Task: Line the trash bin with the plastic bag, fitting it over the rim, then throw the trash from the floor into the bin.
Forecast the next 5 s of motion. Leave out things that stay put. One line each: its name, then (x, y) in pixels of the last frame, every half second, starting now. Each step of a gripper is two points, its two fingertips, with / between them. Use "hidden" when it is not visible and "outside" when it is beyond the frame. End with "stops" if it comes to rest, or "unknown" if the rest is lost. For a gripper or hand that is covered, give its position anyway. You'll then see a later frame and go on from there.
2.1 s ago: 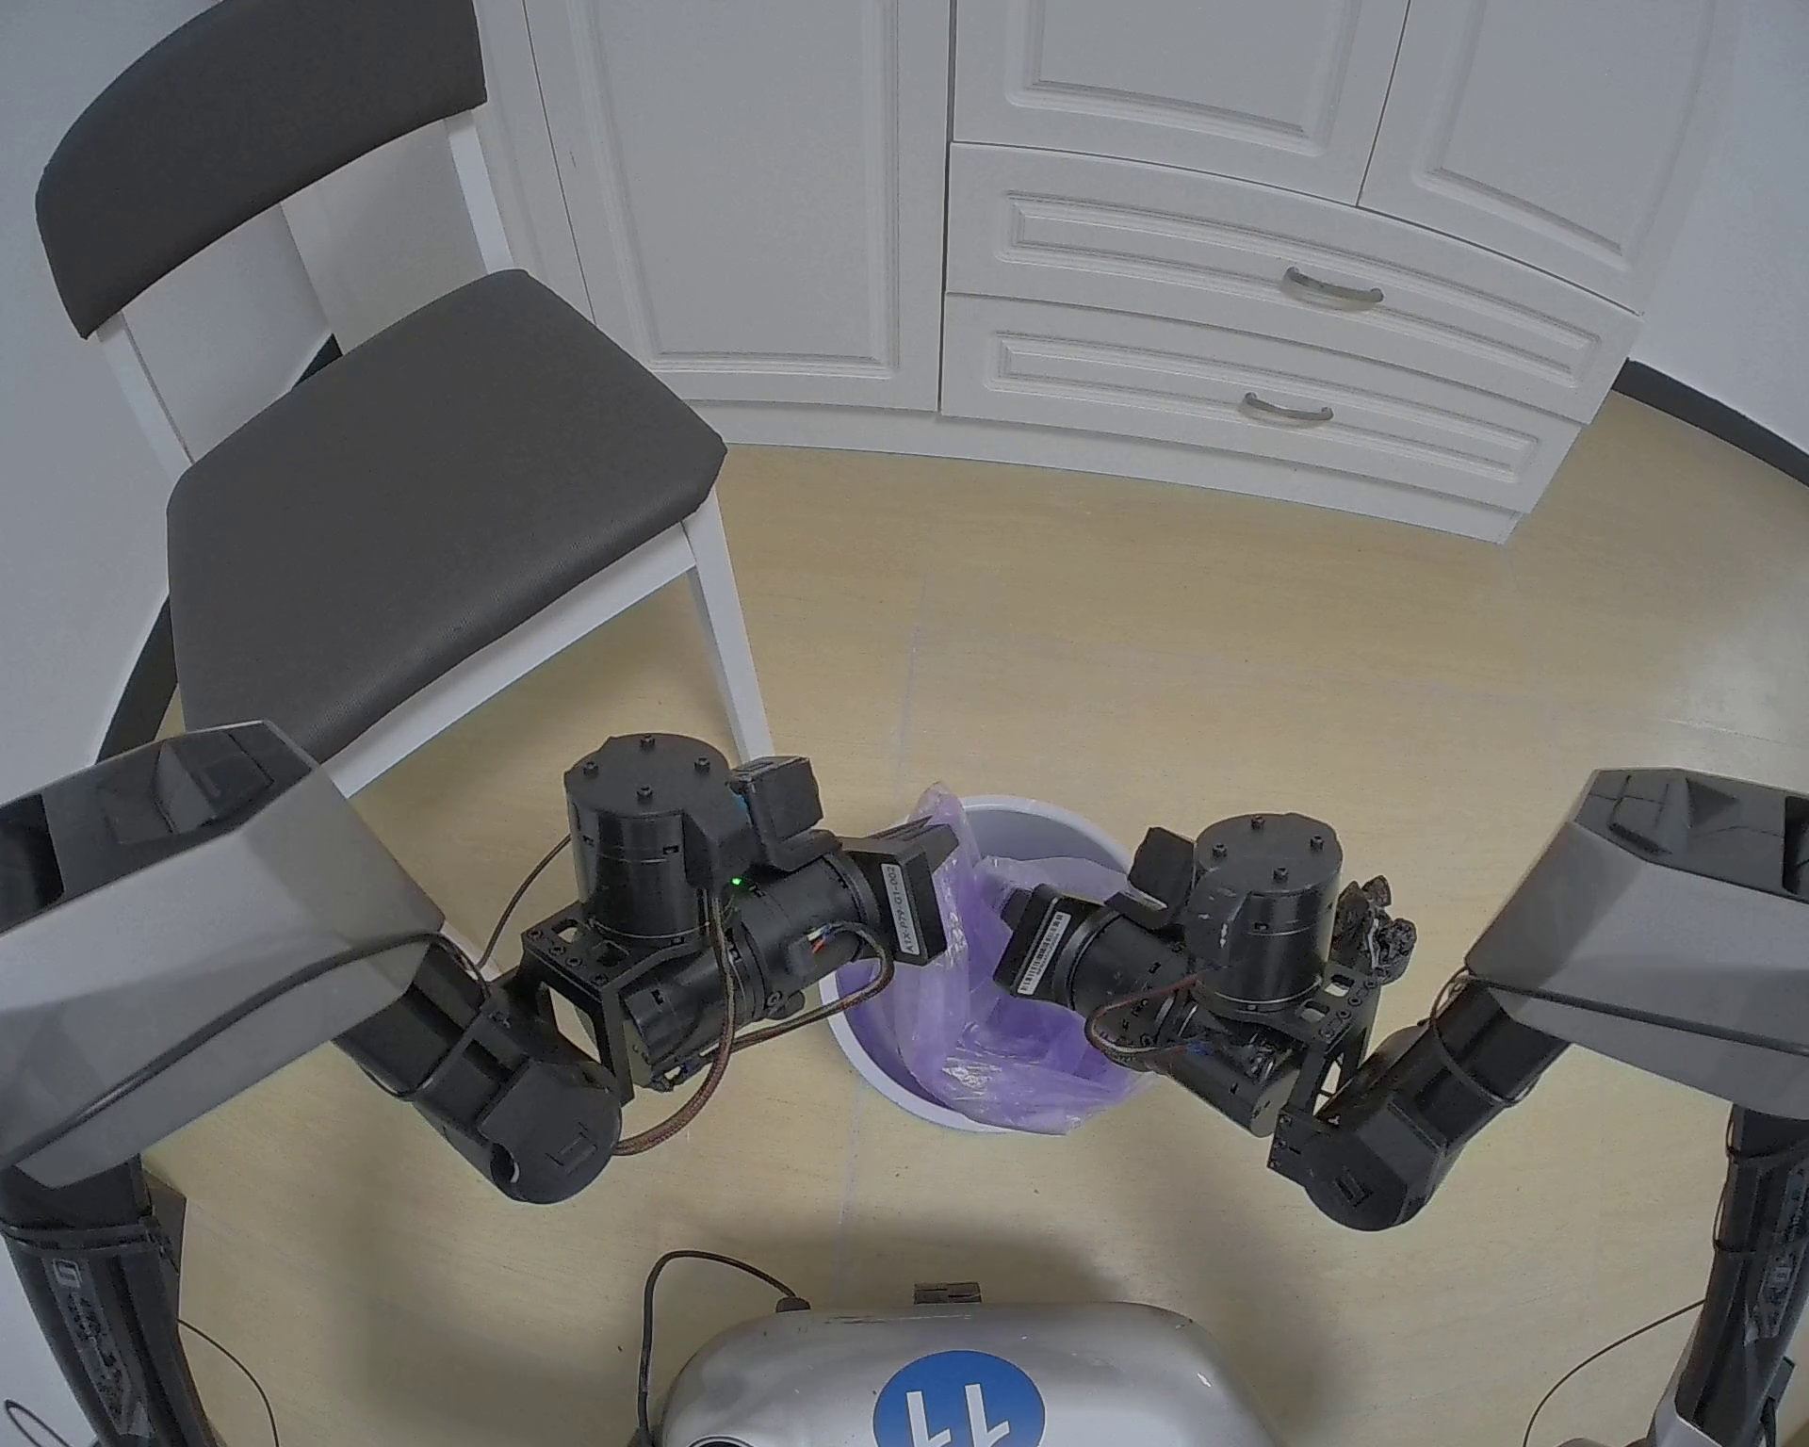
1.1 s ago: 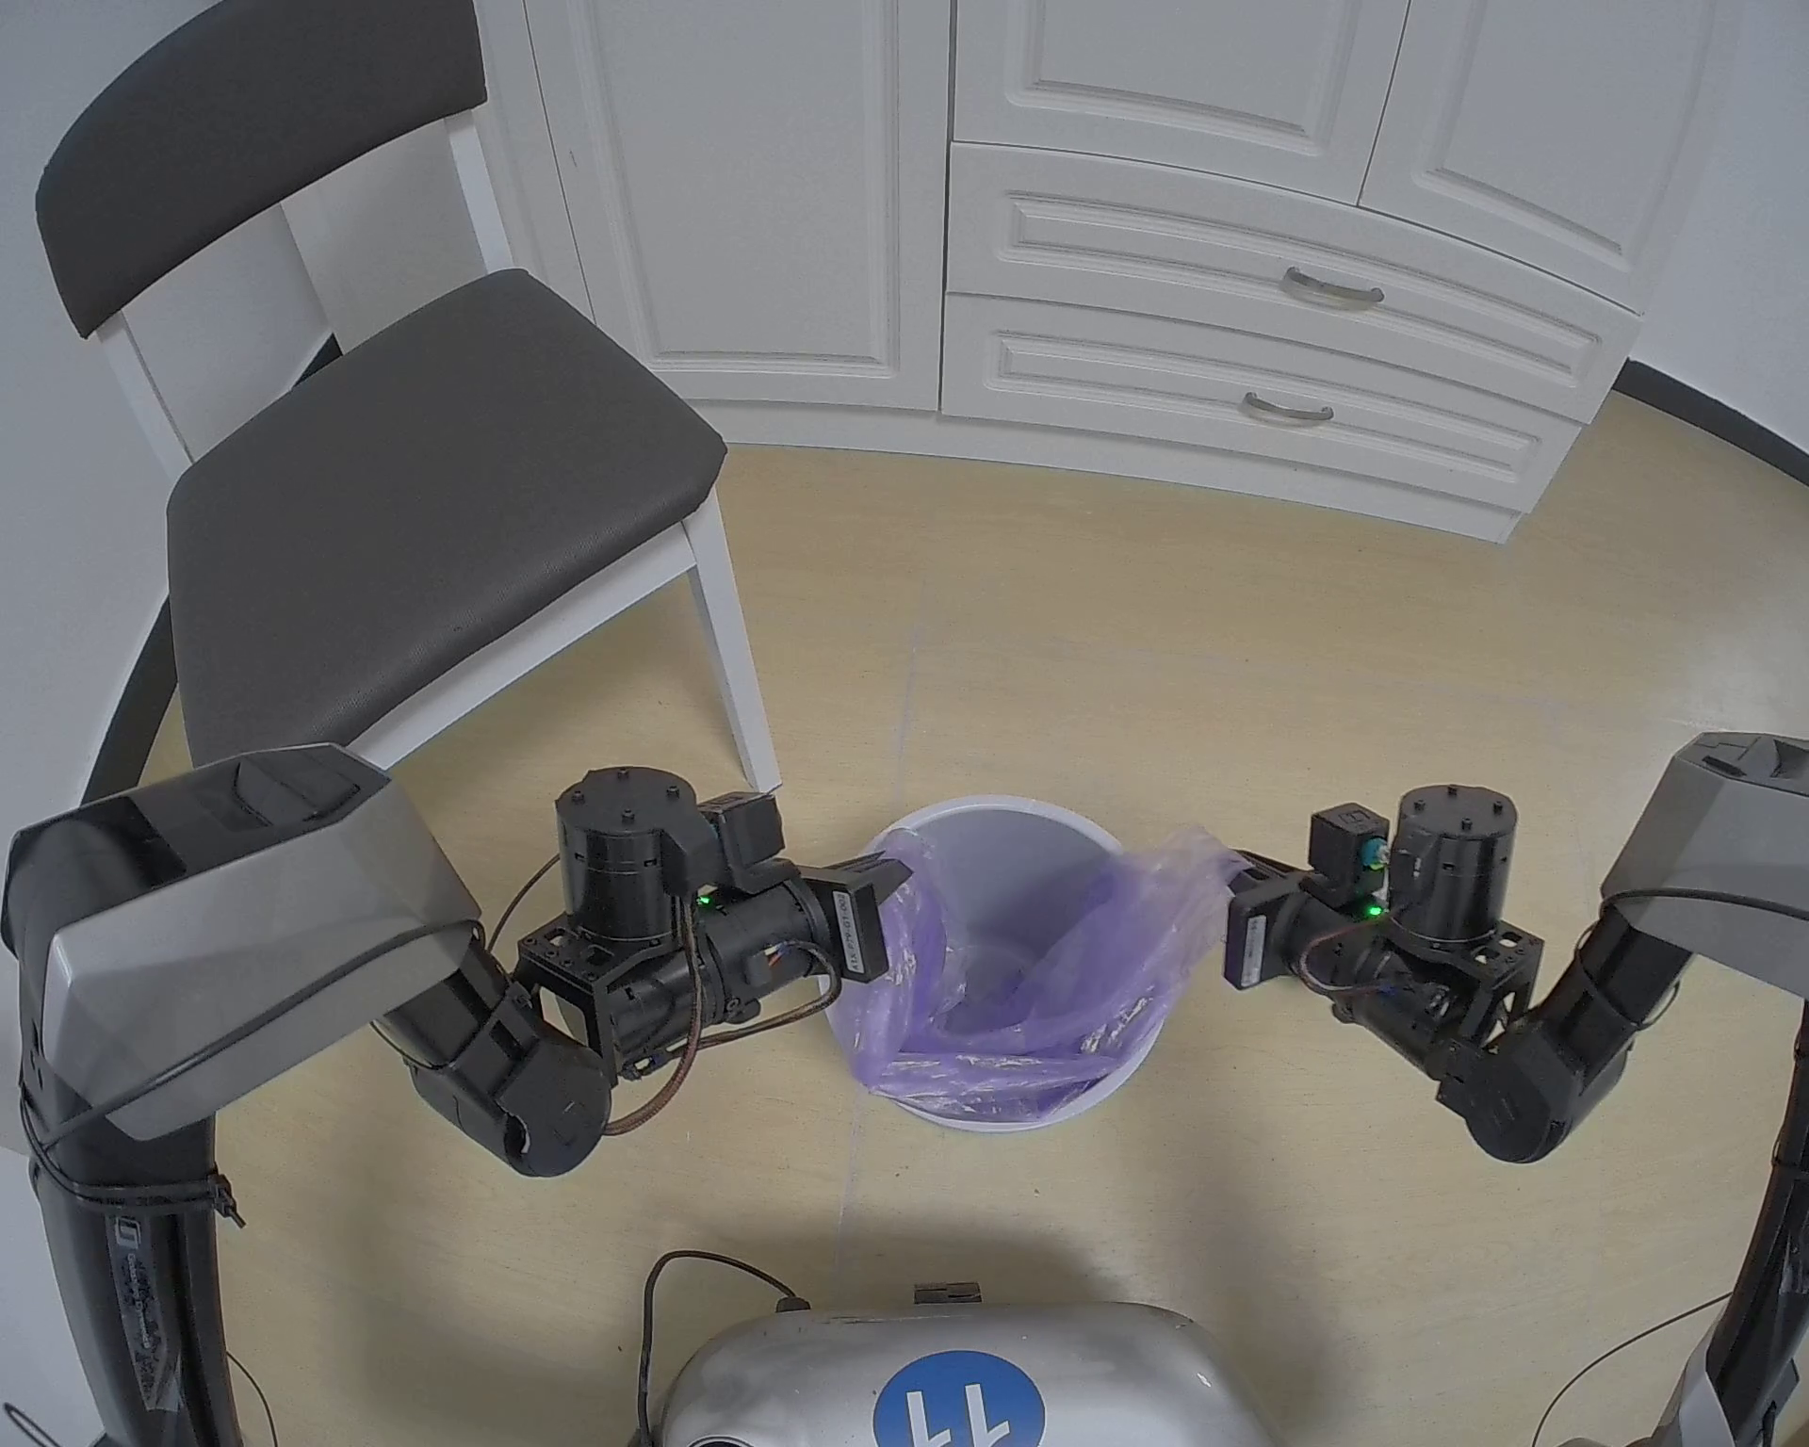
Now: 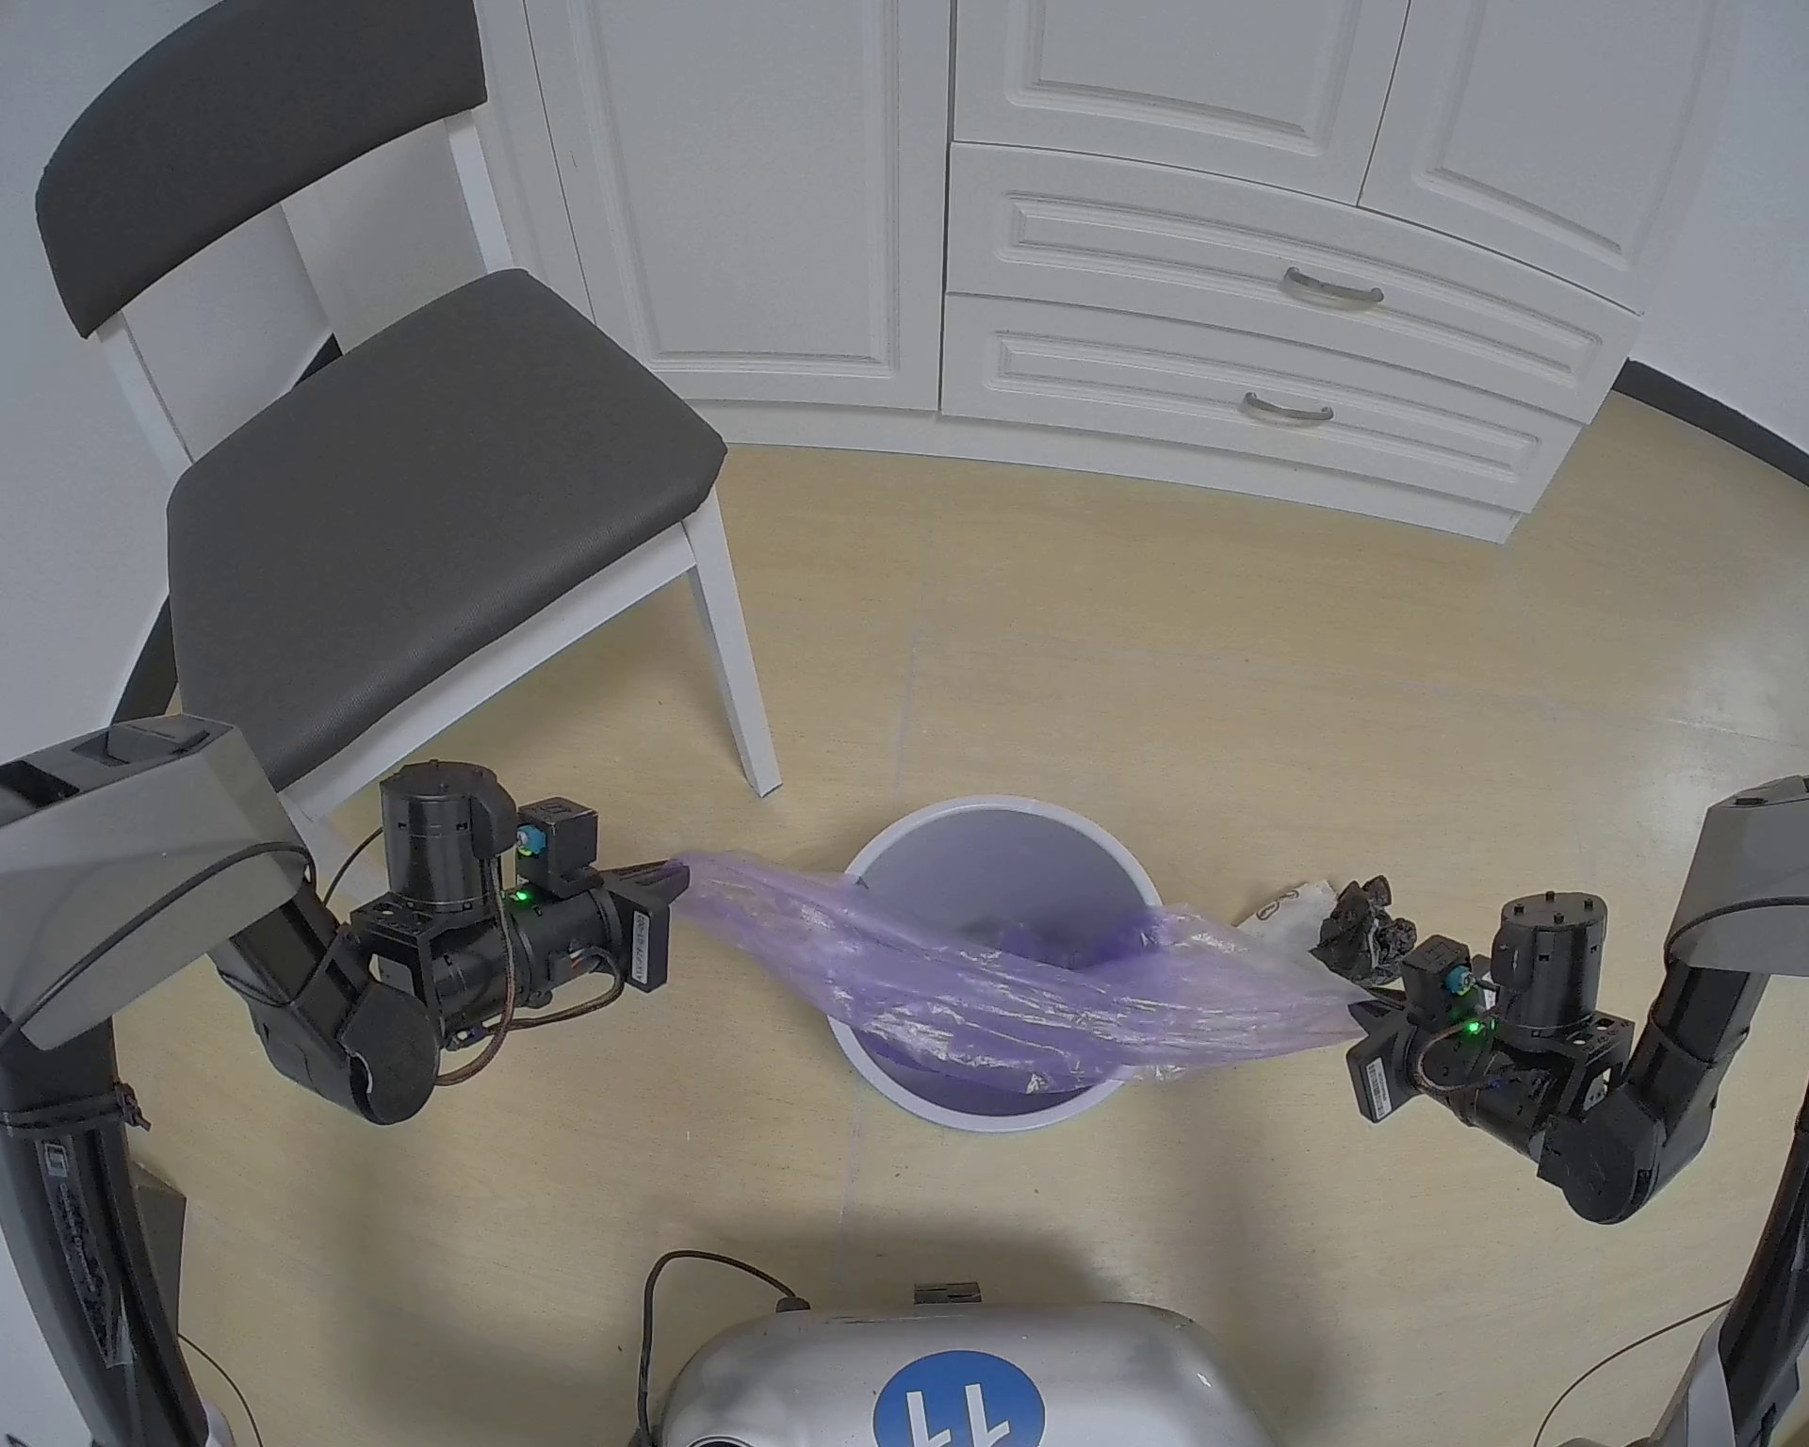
purple plastic bag: (1020, 989) (1020, 987) (1033, 996) (1039, 1014) (1033, 1032) (1026, 1046) (1027, 1041) (1032, 1030) stops
robot's left gripper: (676, 871)/(683, 873) (672, 876)/(678, 878) (754, 855)/(761, 856) (731, 937)/(738, 938) (675, 982)/(681, 985) (703, 1032)/(708, 1036) (693, 1018)/(699, 1020) (669, 1037)/(674, 1041) (724, 984)/(731, 987) stops
robot's right gripper: (1356, 1003)/(1362, 999) (1364, 996)/(1369, 992) (1336, 921)/(1341, 920) (1359, 967)/(1365, 964) (1404, 1082)/(1408, 1077) (1360, 1133)/(1365, 1128) (1364, 1110)/(1369, 1106) (1380, 1116)/(1384, 1111) (1361, 1046)/(1367, 1042) (1299, 1084)/(1385, 1008) (1342, 1080)/(1396, 992)

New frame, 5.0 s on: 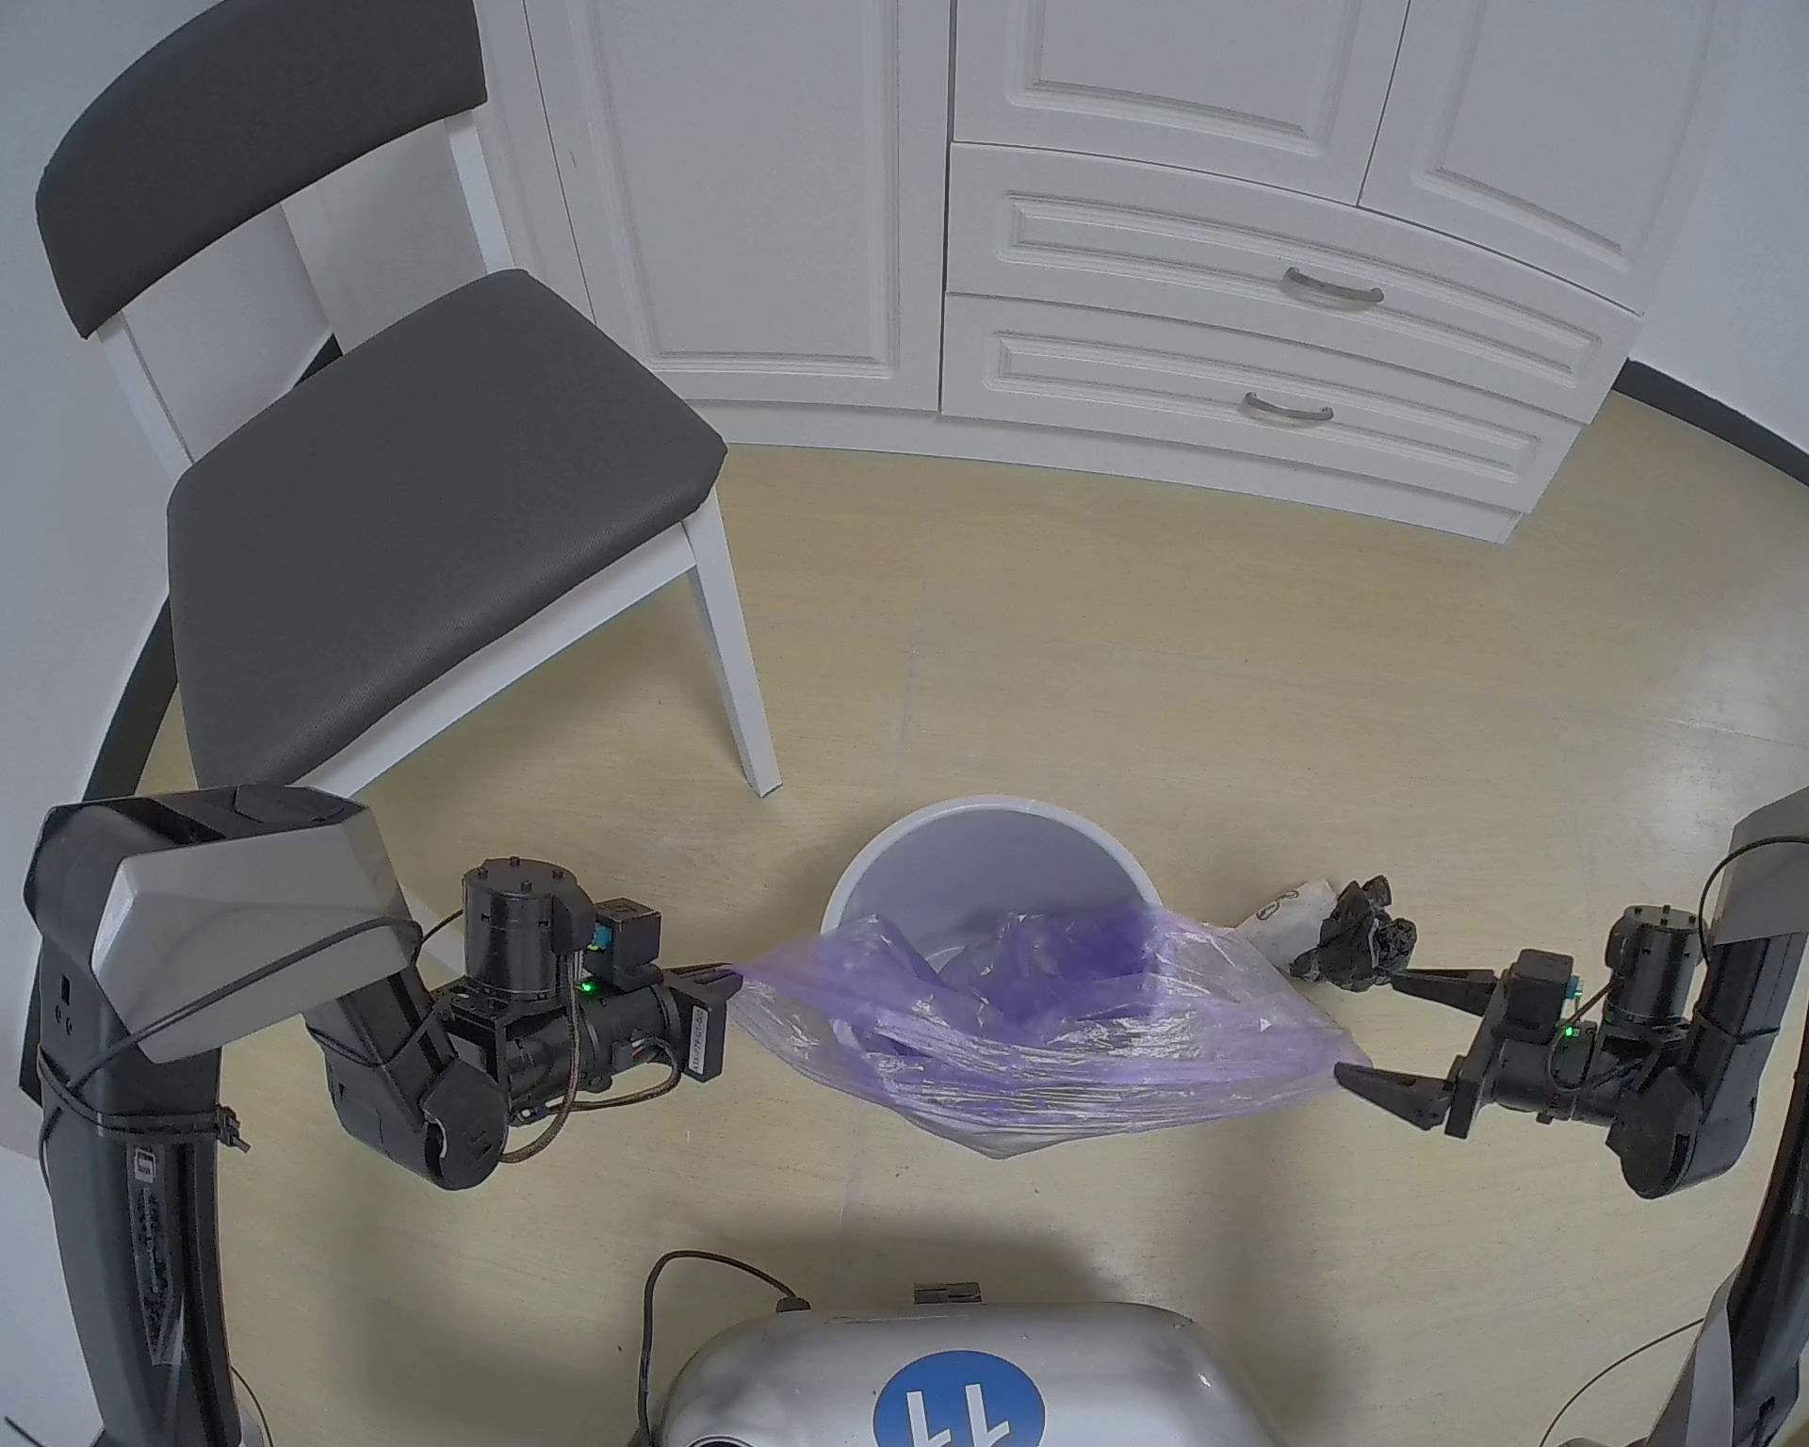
purple plastic bag: (1046, 1026) (1046, 1026) (1040, 1026) (1040, 1026) (1040, 1026) (1040, 1026) (1040, 1026) (1041, 1026) (1043, 1029) (1019, 990) (1014, 939)
robot's left gripper: (731, 973)/(737, 976) (729, 969)/(735, 971) (686, 960)/(790, 1013) (676, 956)/(783, 1013) (671, 943)/(779, 1000) (665, 934)/(773, 990) (662, 931)/(769, 986) (662, 930)/(770, 985) (662, 931)/(770, 986) (662, 930)/(770, 985) (658, 894)/(769, 950)
robot's right gripper: (1342, 1080)/(1396, 992) (1335, 999)/(1425, 942) (1162, 982)/(1293, 917) (1058, 1101)/(1186, 1001) (949, 1076)/(1047, 932) (959, 1083)/(1038, 938) (955, 1071)/(1032, 931) (964, 1068)/(1037, 937) (1013, 1032)/(1076, 926) (1030, 917)/(1034, 910) (1039, 721)/(1045, 717)

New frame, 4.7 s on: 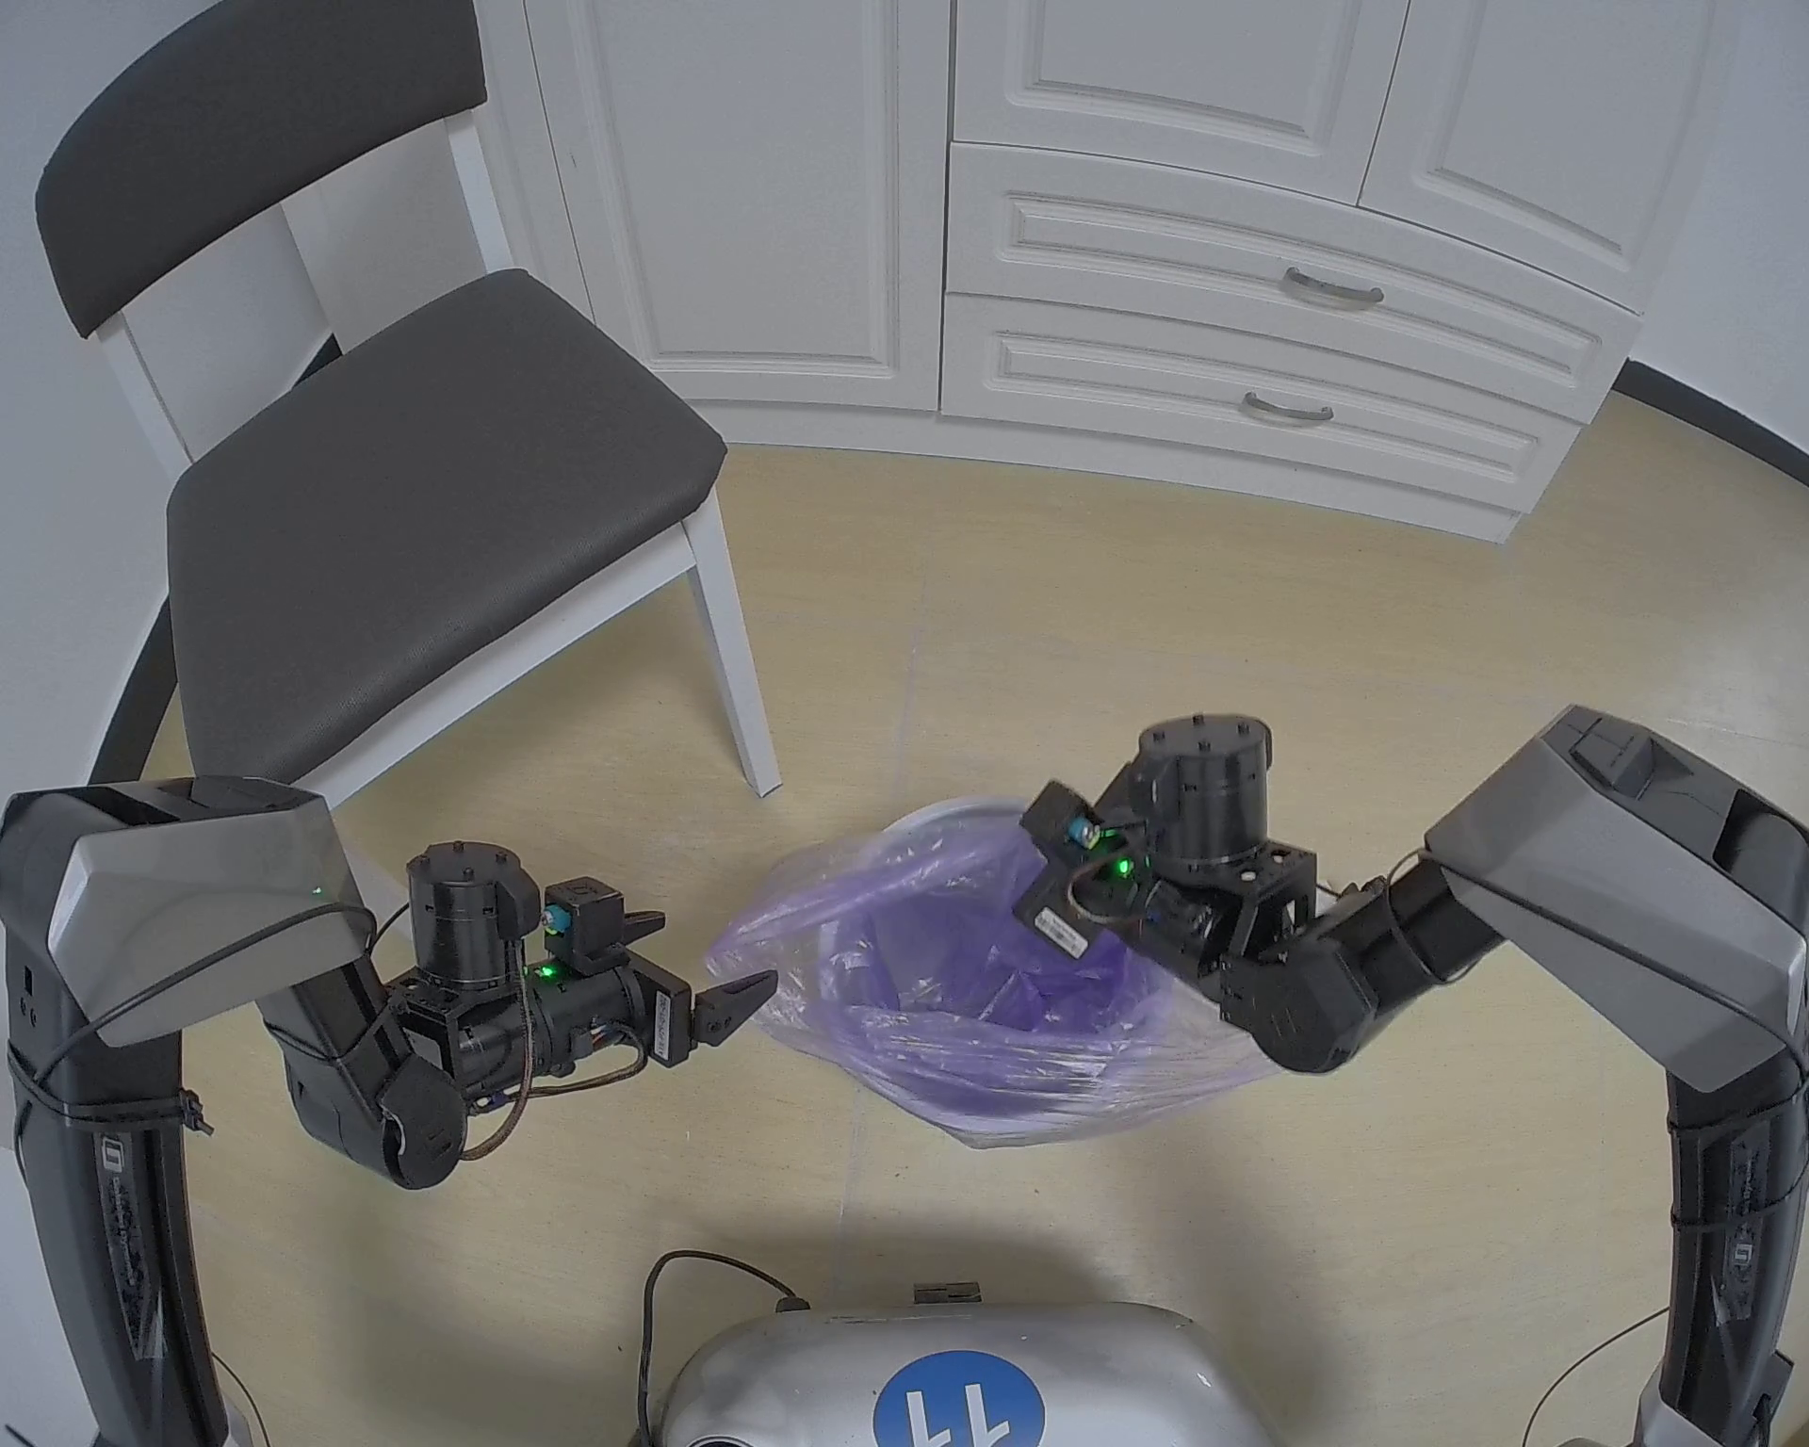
purple plastic bag: (1009, 975) (1018, 916) (1018, 913) (1018, 933) (1018, 934) (1018, 935) (1018, 935) (1017, 934) (1015, 929) (1015, 930) (1015, 948)
robot's left gripper: (661, 920)/(769, 975) (657, 879)/(769, 936) (656, 861)/(768, 918) (661, 859)/(775, 917) (695, 863)/(819, 902) (709, 866)/(835, 894) (706, 882)/(829, 908) (703, 872)/(825, 887) (694, 847)/(815, 850) (698, 847)/(817, 848) (684, 882)/(801, 882)
robot's right gripper: (1032, 824)/(1037, 818) (1037, 682)/(1043, 679) (1019, 703)/(1041, 694) (980, 733)/(1104, 674) (1003, 798)/(1137, 795) (1083, 801)/(1217, 812) (1161, 857)/(1291, 848) (1182, 872)/(1308, 863) (1182, 814)/(1303, 817) (1184, 813)/(1301, 819) (1183, 827)/(1297, 834)

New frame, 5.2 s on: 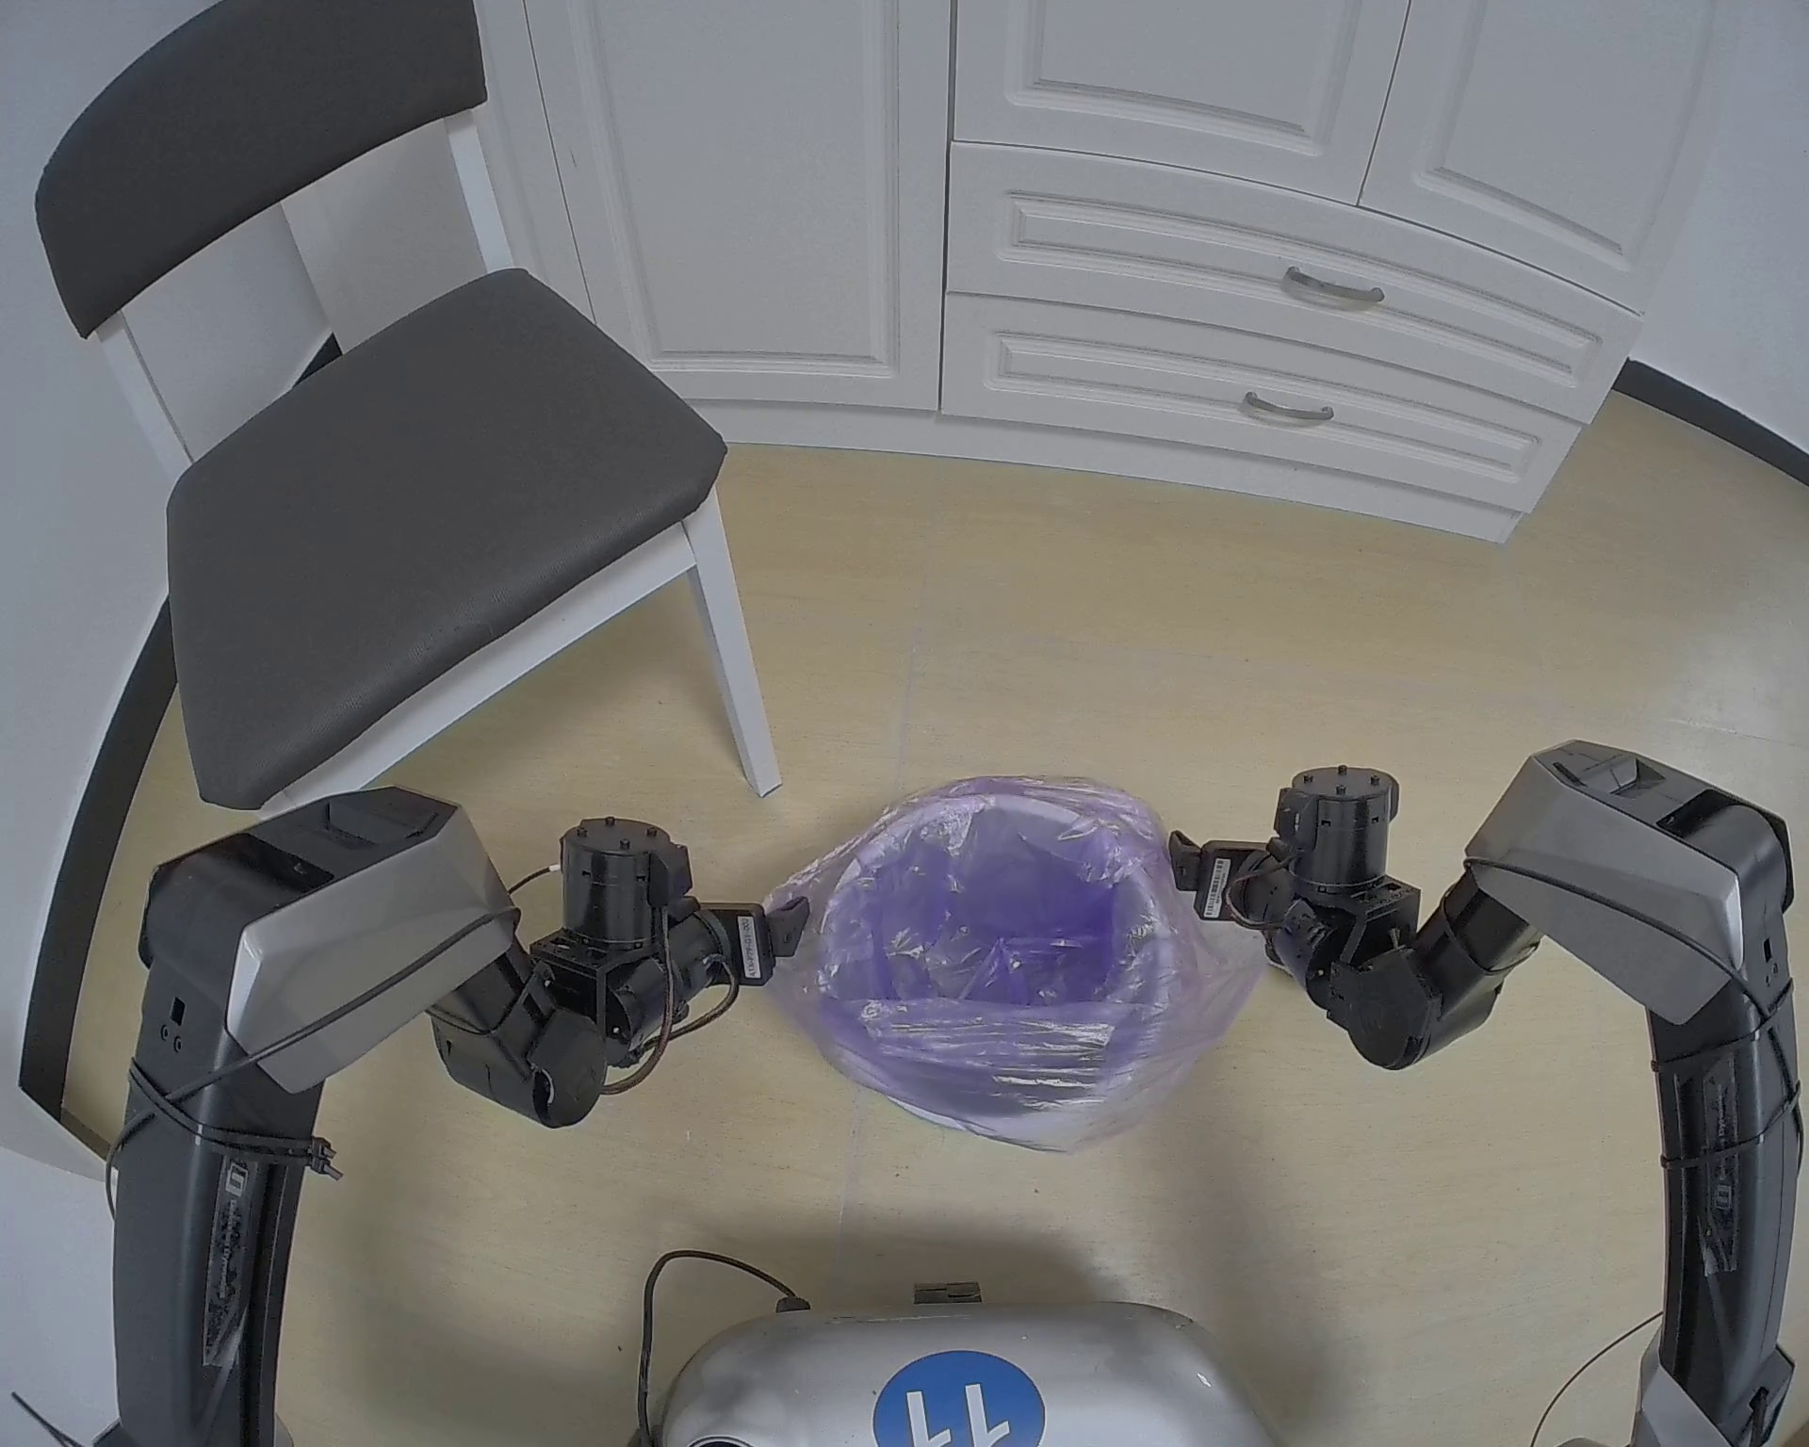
robot's left gripper: (682, 901)/(799, 902) (663, 948)/(779, 954) (651, 951)/(766, 969) (634, 924)/(753, 948) (636, 901)/(759, 928) (594, 830)/(721, 859) (579, 809)/(707, 836) stops
robot's right gripper: (1181, 840)/(1296, 845) (1188, 871)/(1301, 873) (1202, 860)/(1318, 859) (1171, 878)/(1300, 858) (1058, 928)/(1195, 875) (1021, 920)/(1137, 819) (1086, 1017)/(1178, 897) (1111, 1129)/(1196, 997) (1068, 1075)/(1160, 940) (1001, 975)/(1095, 858) (1049, 1060)/(1124, 935)

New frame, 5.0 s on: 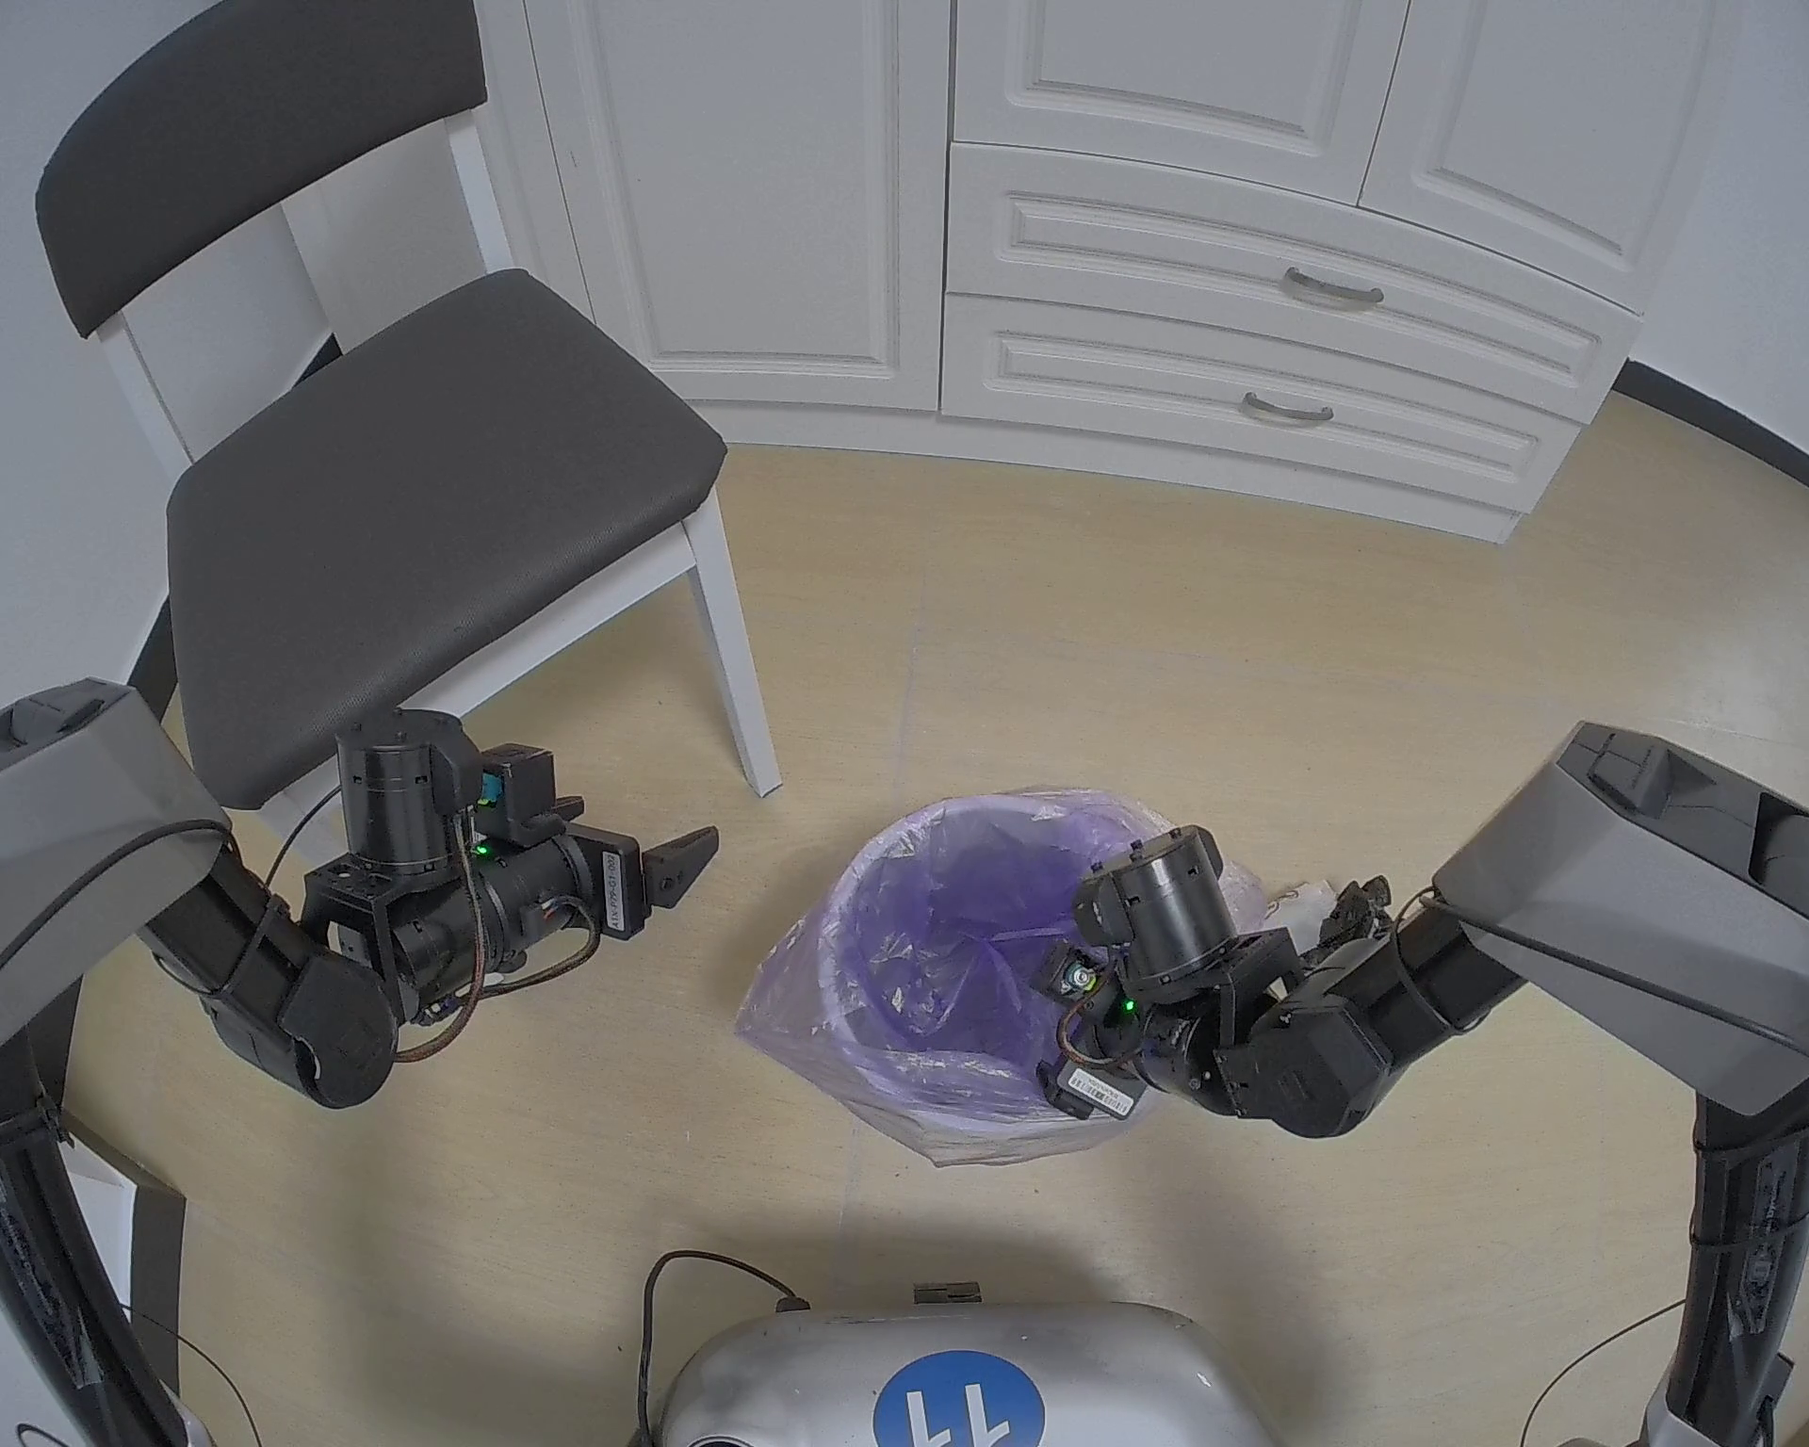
purple plastic bag: (1003, 978) (1016, 1000) (1027, 989) (1032, 972) (1032, 972) (1031, 971) (1029, 948) (1039, 923) (1060, 910) stops
round white trash bin: (992, 964) (1010, 989) (1024, 975) (1026, 958) (1026, 958) (1026, 958) (1033, 941) (1046, 911) (1057, 890) stops
robot's left gripper: (579, 806)/(708, 834) (581, 808)/(710, 837) (580, 806)/(709, 834) (579, 806)/(708, 834) (579, 805)/(708, 833) (578, 804)/(707, 832) (577, 803)/(705, 830) (578, 804)/(706, 831) (590, 814)/(716, 844) (648, 870)/(768, 909) (724, 940)/(811, 1026)
robot's right gripper: (1050, 1064)/(1125, 938) (1063, 1138)/(1128, 1006) (1045, 1119)/(1113, 989) (1042, 1118)/(1110, 980) (1025, 1188)/(1082, 1047) (961, 1127)/(1026, 999) (897, 1048)/(974, 933) (846, 935)/(936, 836) (841, 981)/(937, 881) (866, 990)/(1005, 895) (1039, 917)/(1200, 865)

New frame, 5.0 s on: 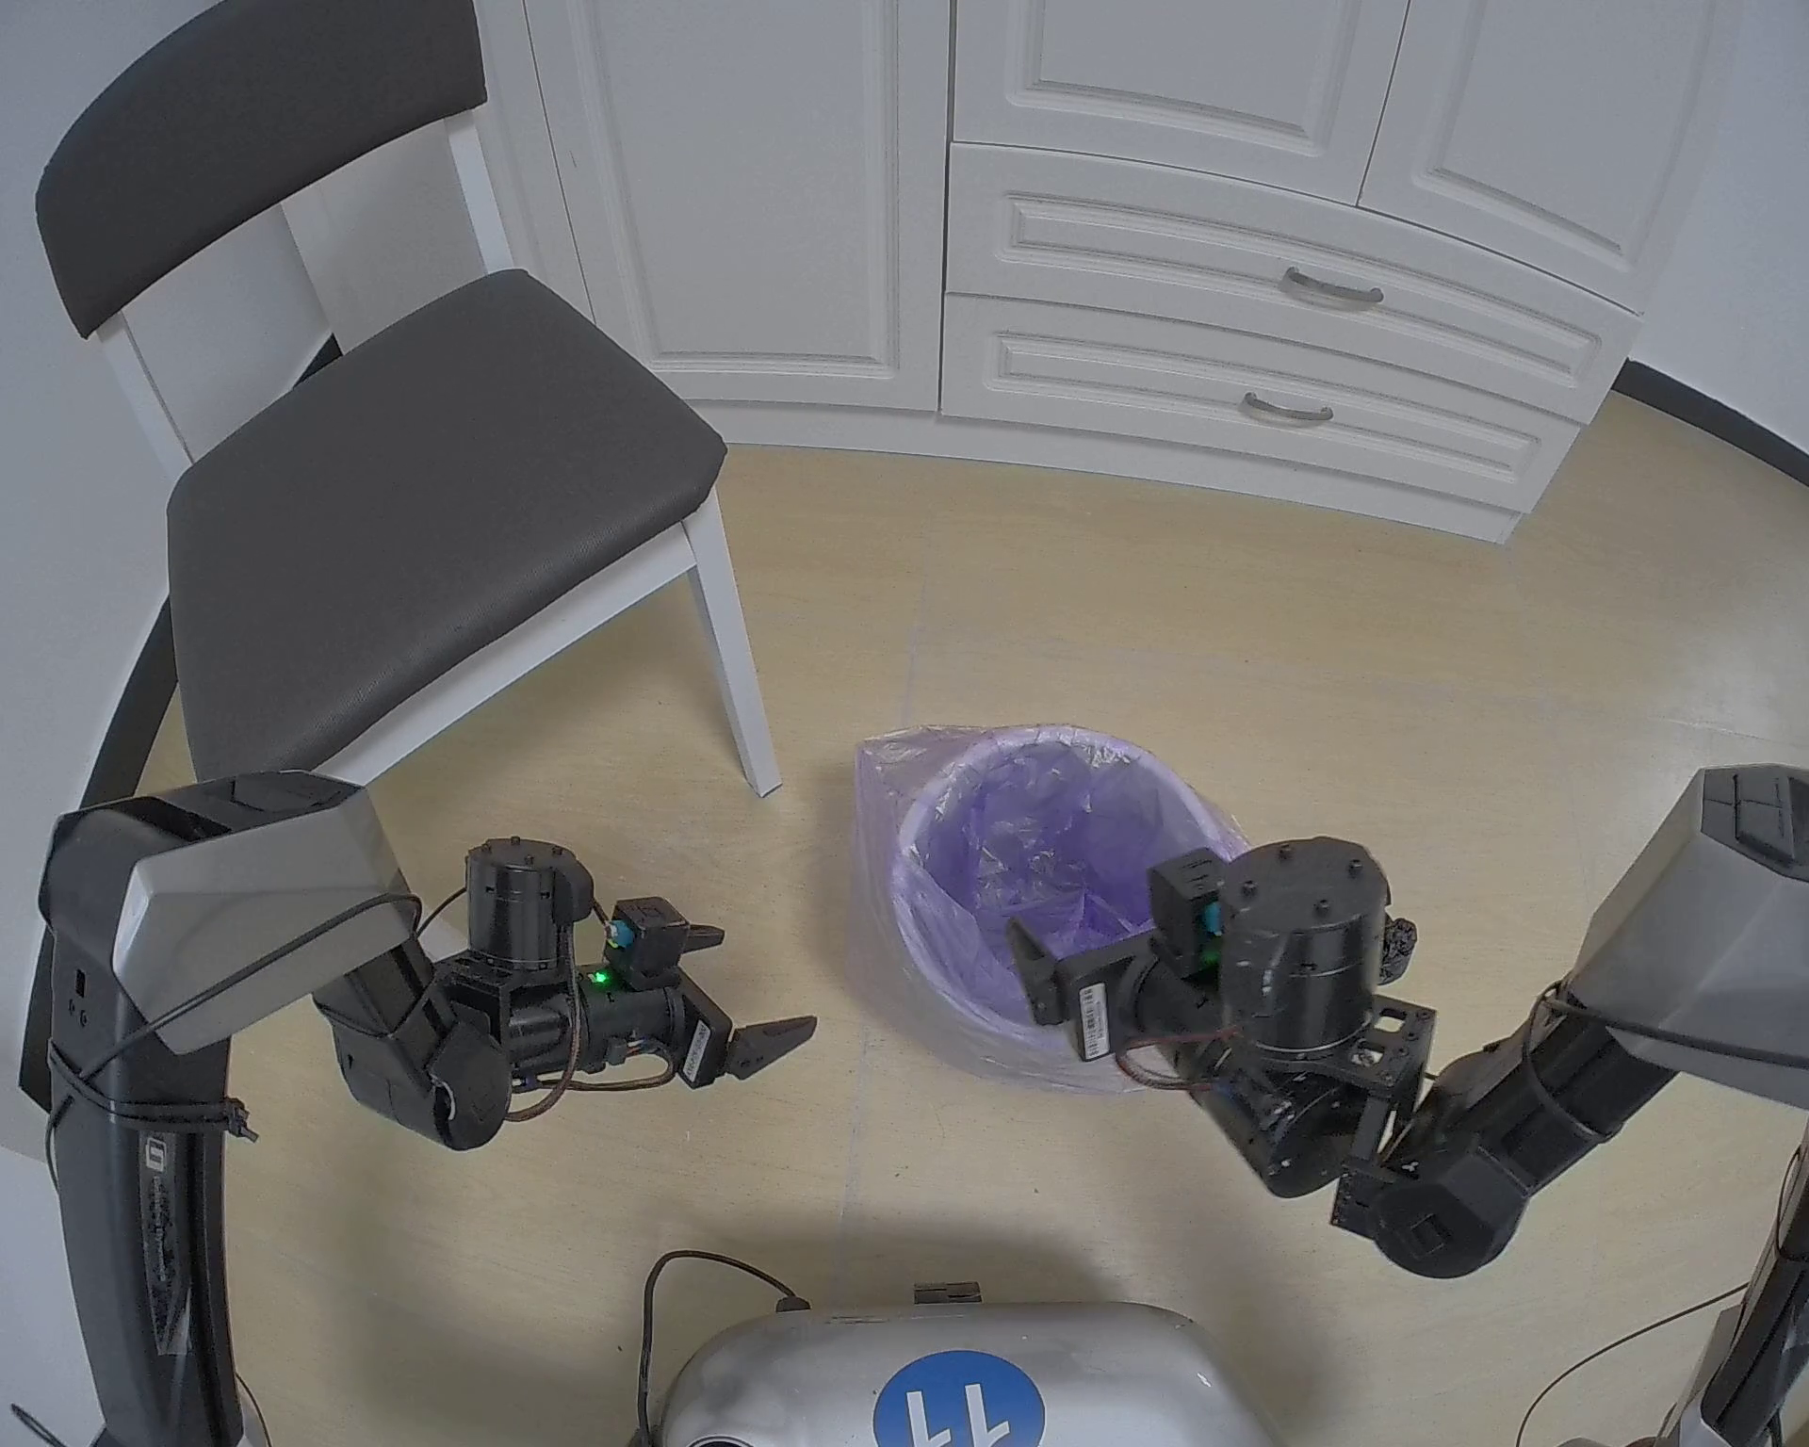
robot's left gripper: (720, 936)/(809, 1020) (807, 934)/(874, 1030) (849, 915)/(907, 1002) (872, 953)/(875, 958) (884, 967)/(888, 972) (863, 981)/(871, 991) (795, 945)/(854, 1036) (859, 908)/(917, 1010) (901, 902)/(938, 970) (896, 942)/(899, 948) (902, 946)/(905, 951)
robot's right gripper: (1024, 924)/(1186, 868) (1159, 839)/(1308, 805) (1179, 811)/(1326, 781) (1179, 825)/(1325, 792) (1162, 872)/(1303, 831) (1164, 894)/(1302, 851) (1161, 901)/(1299, 857) (1167, 892)/(1307, 848) (1169, 889)/(1309, 844) (1167, 891)/(1307, 846) (1162, 907)/(1300, 861)

